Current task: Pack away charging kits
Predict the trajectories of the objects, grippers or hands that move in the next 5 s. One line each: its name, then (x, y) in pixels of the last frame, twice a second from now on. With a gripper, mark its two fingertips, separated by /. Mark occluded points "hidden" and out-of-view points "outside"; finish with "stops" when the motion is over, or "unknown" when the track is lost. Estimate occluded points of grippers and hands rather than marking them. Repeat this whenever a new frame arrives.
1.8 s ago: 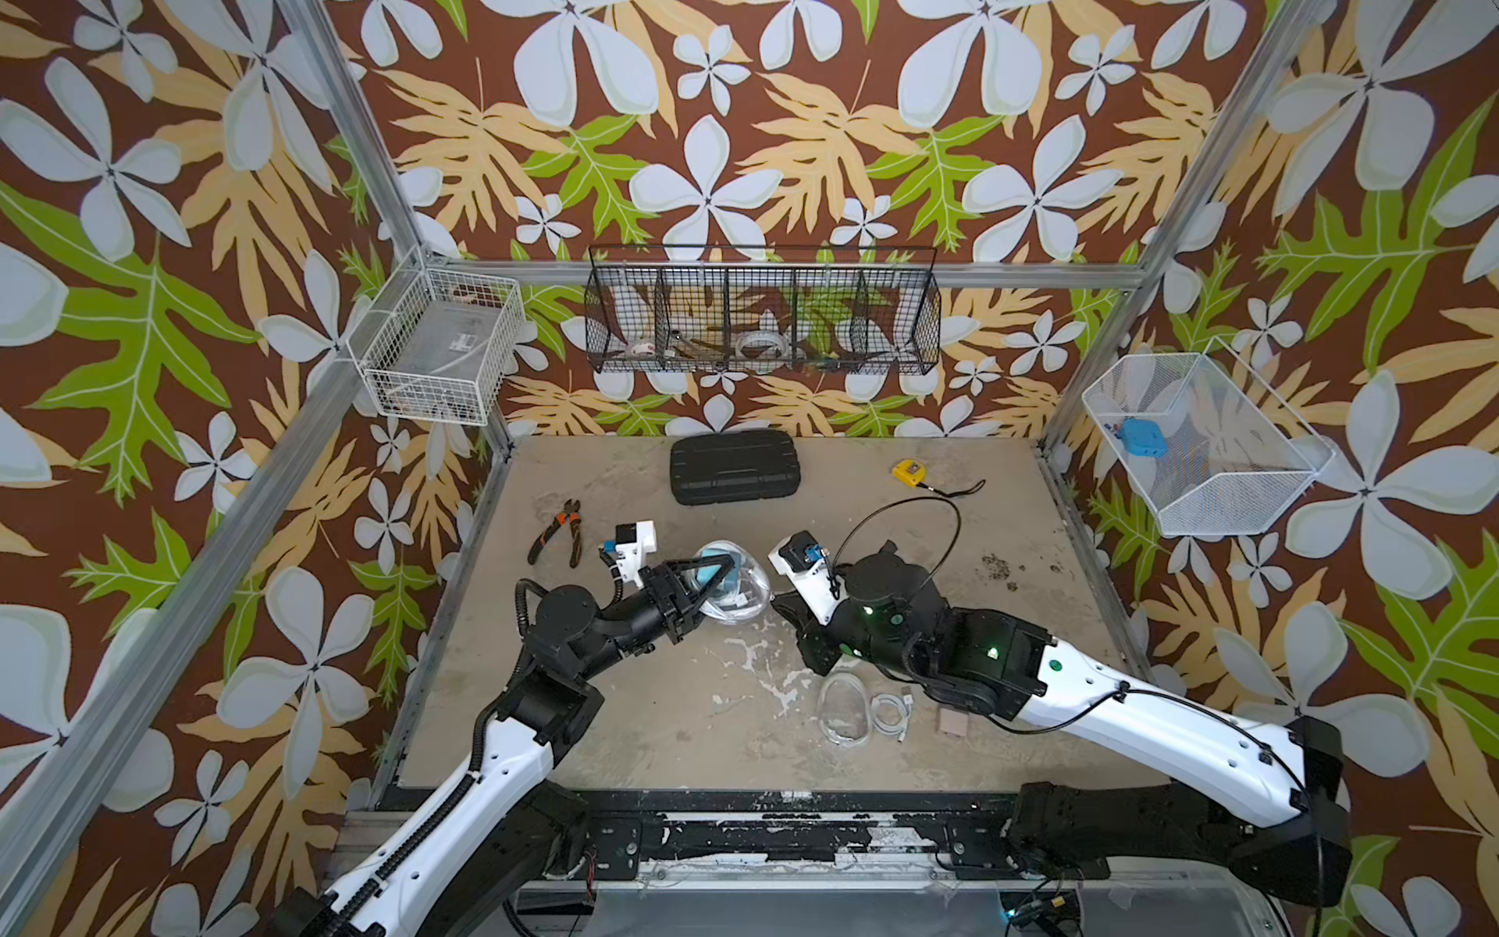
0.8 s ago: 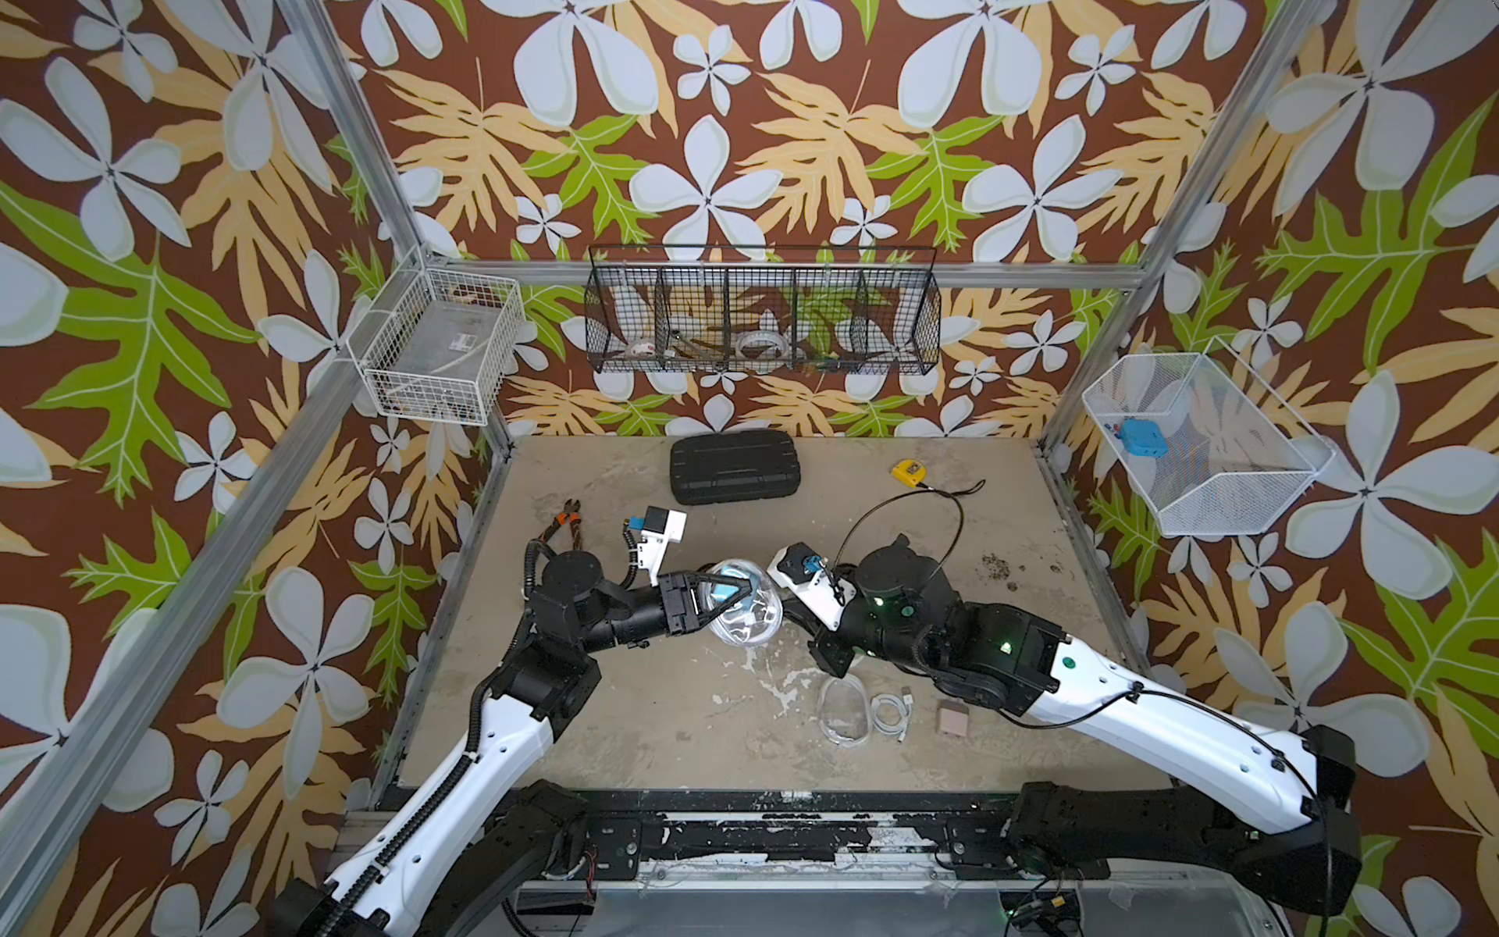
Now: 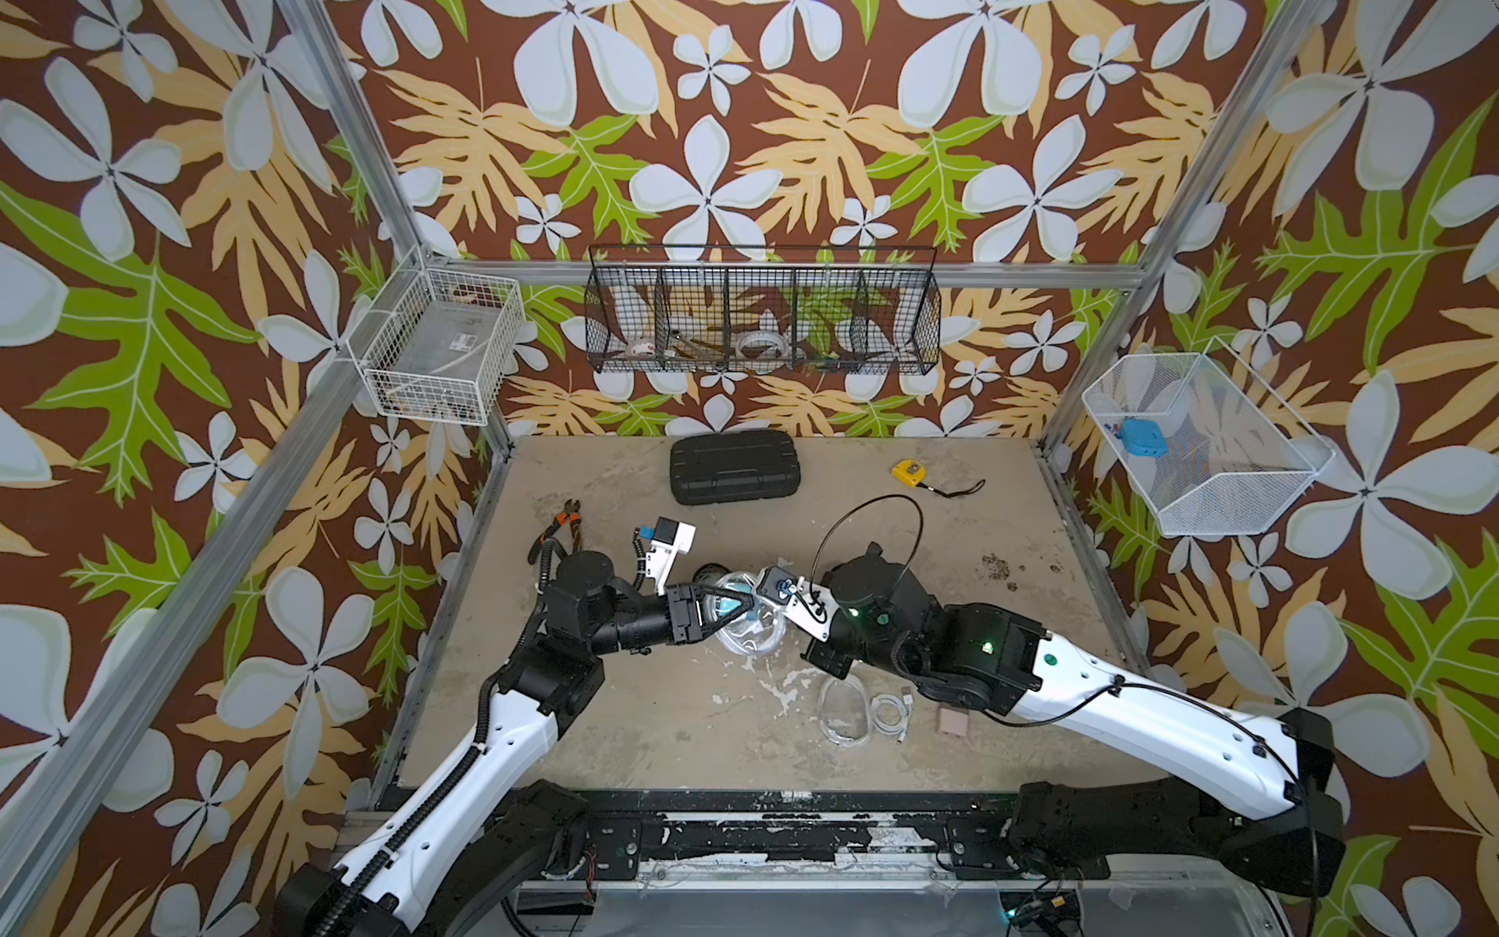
clear pouch with teal charger: (747, 614) (752, 618) (754, 616) (712, 631) (684, 644) hidden hidden (637, 670) (637, 670) (656, 696) (665, 711)
robot's left gripper: (747, 608)/(753, 606) (752, 610)/(758, 608) (751, 610)/(757, 608) (699, 632)/(706, 622) (667, 654)/(674, 639) (653, 681)/(677, 635) (666, 710)/(693, 676) (696, 677)/(720, 661) (642, 636)/(653, 629) (650, 681)/(657, 675) (681, 708)/(688, 701)
robot's right gripper: (786, 605)/(786, 604) (784, 613)/(784, 613) (790, 603)/(791, 602) (812, 558)/(839, 534) (815, 575)/(845, 552) (816, 576)/(848, 554) (817, 578)/(849, 556) (812, 578)/(840, 559) (810, 581)/(837, 562) (808, 589)/(834, 570) (804, 592)/(830, 572)

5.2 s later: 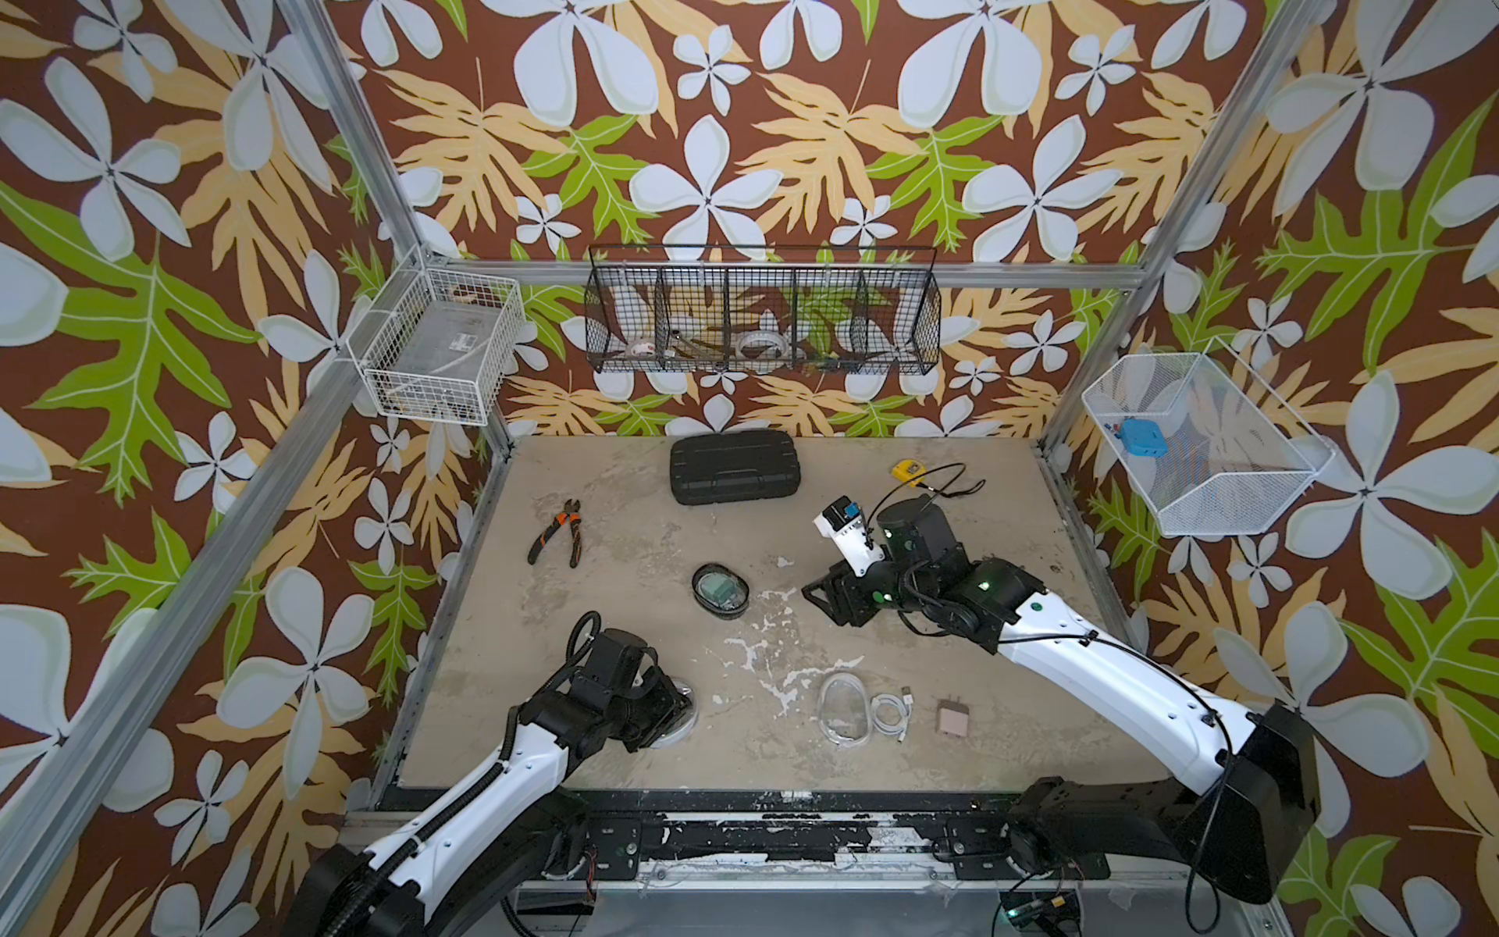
clear oval pouch with white rim: (843, 707) (843, 707) (843, 707) (843, 707) (842, 710) (836, 721) hidden hidden hidden (805, 713) (816, 714)
robot's left gripper: (684, 710)/(690, 703) (694, 655)/(700, 648) (766, 662)/(804, 658) (845, 696)/(898, 709) (836, 702)/(887, 721) (821, 718)/(854, 732) (823, 726)/(826, 727) (806, 720)/(808, 721) (798, 714)/(800, 715) (811, 713)/(813, 714) (820, 710)/(823, 710)
robot's right gripper: (805, 592)/(830, 573) (802, 590)/(827, 570) (875, 576)/(906, 568) (957, 587)/(991, 596) (962, 601)/(995, 613) (961, 600)/(990, 613) (954, 605)/(982, 615) (908, 623)/(930, 625) (890, 679)/(913, 680) (895, 703)/(920, 706) (895, 715)/(913, 718)

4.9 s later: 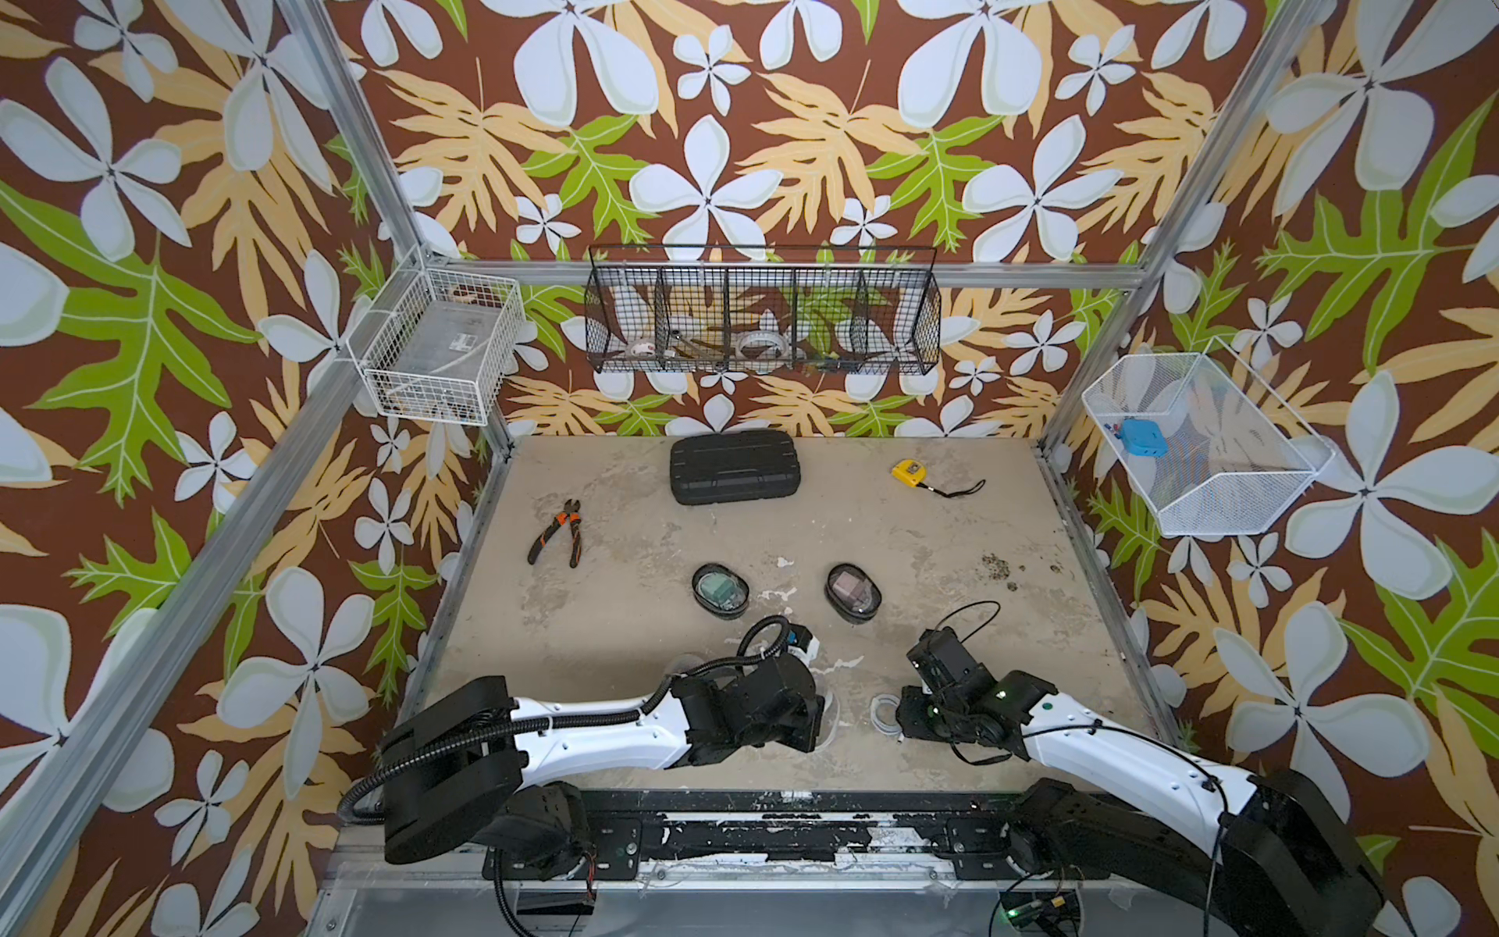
clear oval pouch with white rim: (810, 714) (836, 710) (839, 700) (839, 700) (845, 704) (839, 703) (835, 701) (830, 695) stops
coiled white cable: (890, 714) (883, 710) (882, 681) (873, 700) (861, 701) (849, 700) (844, 700) (837, 698) stops
robot's left gripper: (818, 710)/(820, 711) (833, 702)/(835, 702) (838, 692)/(840, 692) (842, 687)/(845, 687) (841, 697)/(843, 698) (845, 694)/(847, 694) (846, 696)/(848, 697) (839, 693)/(841, 693) stops
robot's right gripper: (899, 718)/(918, 721) (898, 711)/(899, 711) (901, 674)/(901, 674) (888, 700)/(888, 700) (875, 702)/(876, 702) (860, 694)/(860, 694) (858, 692)/(859, 692) (853, 702)/(853, 702) (839, 689)/(839, 689) (842, 689)/(843, 689) (847, 677)/(865, 677)

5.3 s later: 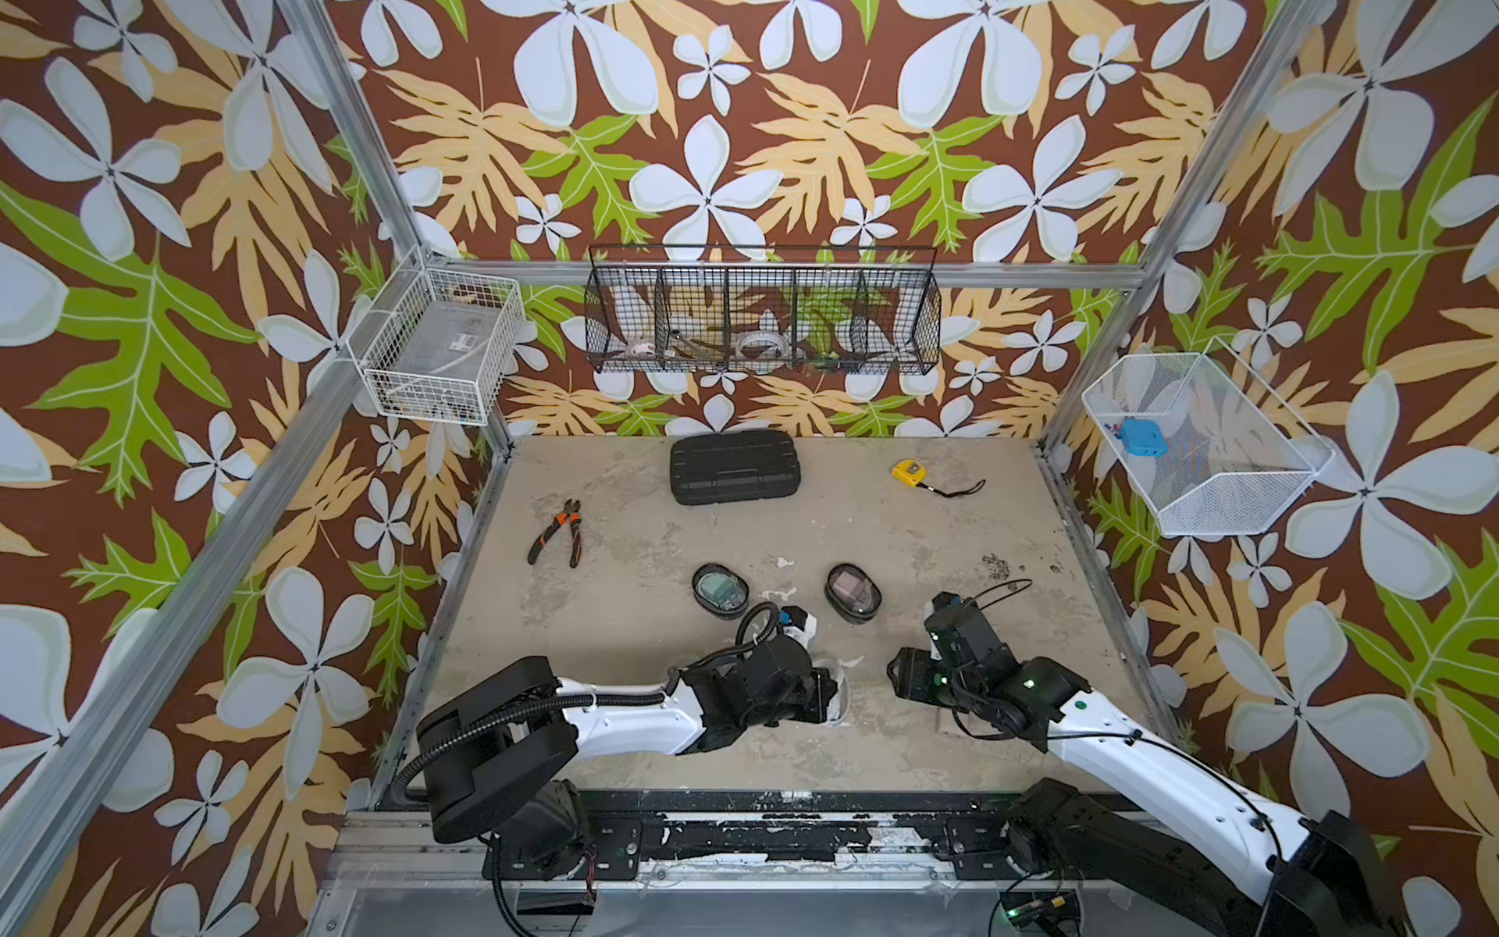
coiled white cable: (829, 696) (832, 702) (835, 708) (836, 711) (836, 712) (835, 715) (834, 720) (827, 720) (817, 719) stops
robot's right gripper: (889, 671)/(921, 677) (917, 694)/(972, 710) (931, 709)/(948, 714) (878, 683)/(896, 687) (847, 698)/(864, 700) (827, 703)/(845, 704) (829, 704)/(855, 705) (833, 719)/(847, 720) (832, 706)/(846, 706) (823, 712)/(832, 712) (816, 712)/(830, 711)

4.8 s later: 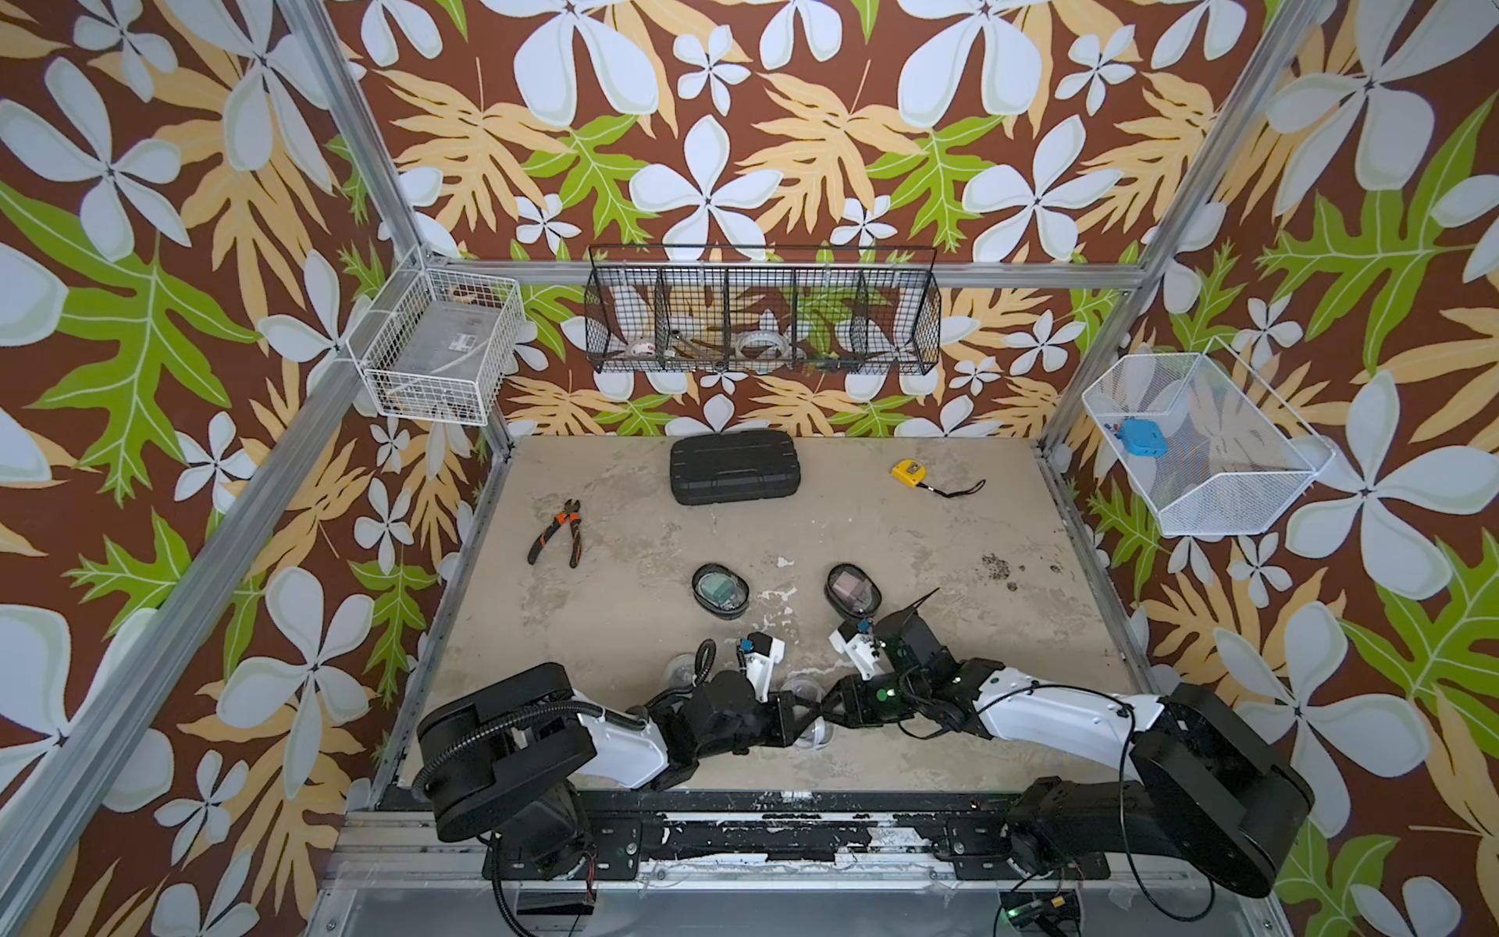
clear oval pouch with white rim: (806, 712) (806, 712) (806, 711) (806, 710) (806, 714) (806, 714) (803, 717) (803, 717) (801, 705) (806, 661) (813, 651)
coiled white cable: (808, 719) (808, 719) (807, 718) (806, 717) (806, 721) (806, 721) (803, 724) (803, 724) (801, 712) (808, 665) (815, 656)
pink charger block: hidden (808, 719) (807, 718) (806, 714) (808, 717) (808, 719) (806, 724) (806, 726) (801, 714) (808, 665) (815, 656)
robot's left gripper: (818, 709)/(820, 709) (809, 702)/(827, 703) (771, 699)/(792, 701) (762, 711)/(785, 713) (759, 716)/(792, 714) (777, 719)/(806, 713) (794, 722)/(815, 714) (797, 724)/(808, 717) (796, 708)/(806, 700) (802, 664)/(810, 651) (810, 656)/(817, 640)
robot's right gripper: (814, 714)/(822, 714) (834, 695)/(857, 691) (822, 695)/(840, 691) (821, 708)/(833, 706) (825, 709)/(825, 709) (823, 709)/(824, 709) (817, 708)/(818, 708) (816, 710)/(817, 710) (819, 697)/(828, 692) (833, 694)/(843, 686) (826, 693)/(839, 684)

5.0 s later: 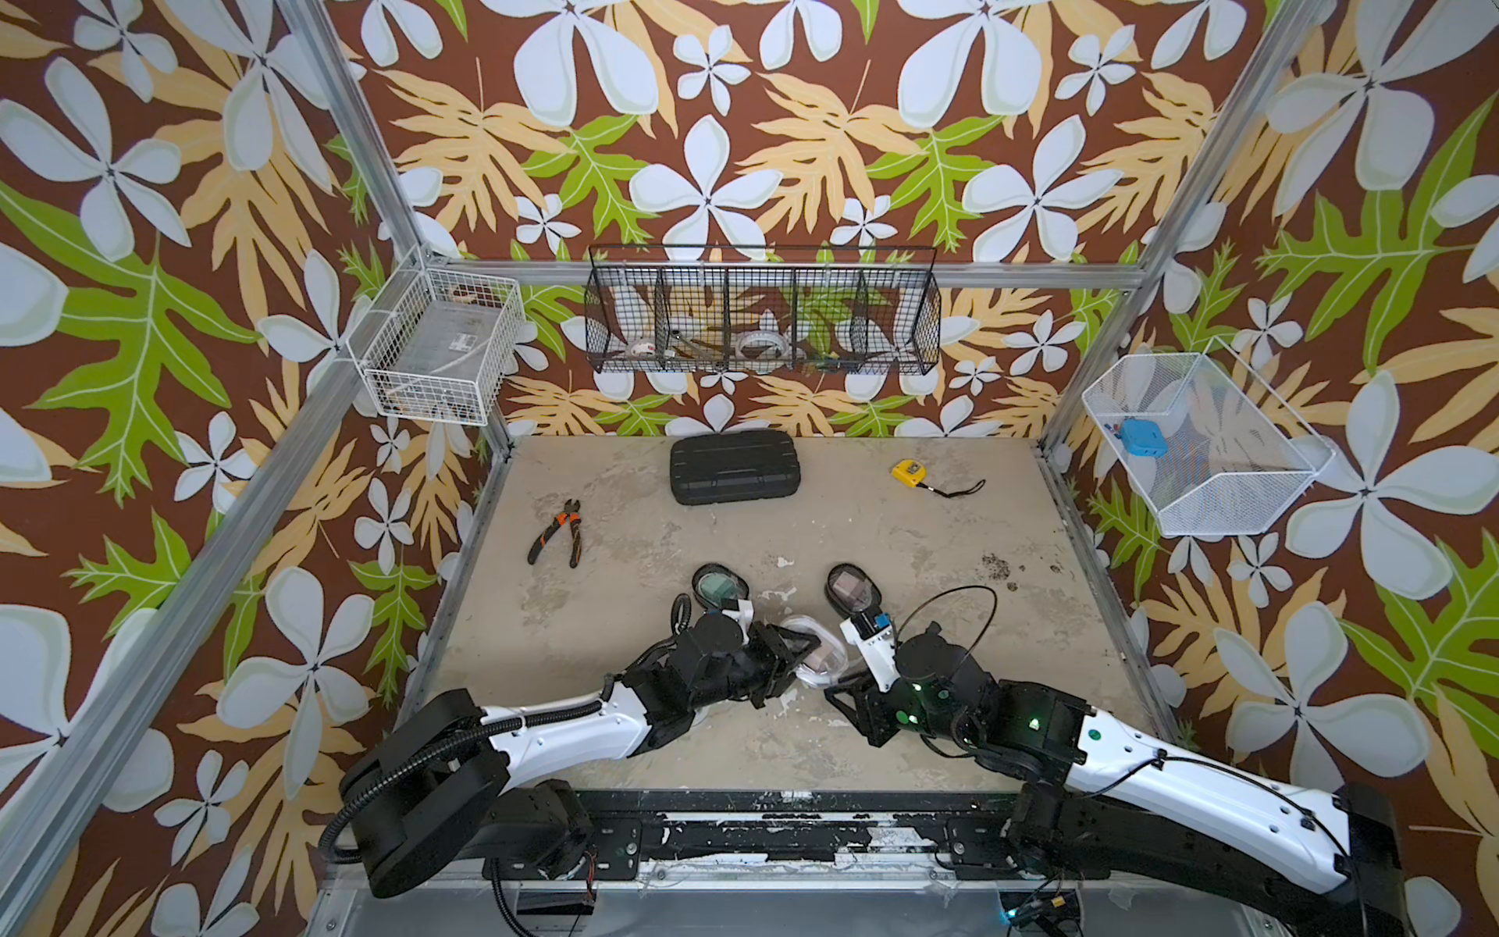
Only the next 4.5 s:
clear oval pouch with white rim: (813, 651) (812, 650) (811, 649) (813, 647) (804, 643) (803, 661) (813, 702) (813, 710) (808, 712) (799, 668)
coiled white cable: (815, 656) (814, 655) (813, 654) (815, 651) (807, 647) (805, 666) (813, 708) (813, 717) (808, 719) (801, 675)
pink charger block: (815, 656) (814, 656) (813, 656) (813, 654) (806, 651) (808, 670) (820, 711) (822, 721) (813, 724) (801, 677)
robot's left gripper: (810, 656)/(817, 640) (809, 655)/(815, 639) (806, 654)/(812, 638) (807, 651)/(815, 638) (793, 642)/(802, 635) (785, 660)/(796, 658) (808, 695)/(814, 702) (811, 703)/(815, 712) (804, 704)/(809, 714) (801, 674)/(805, 682)
robot's right gripper: (826, 693)/(839, 684) (820, 684)/(829, 678) (834, 680)/(834, 679) (854, 666)/(855, 666) (834, 651)/(835, 650) (835, 653)/(844, 643) (809, 667)/(823, 636) (807, 691)/(809, 681) (805, 687)/(805, 685) (810, 643)/(810, 642)

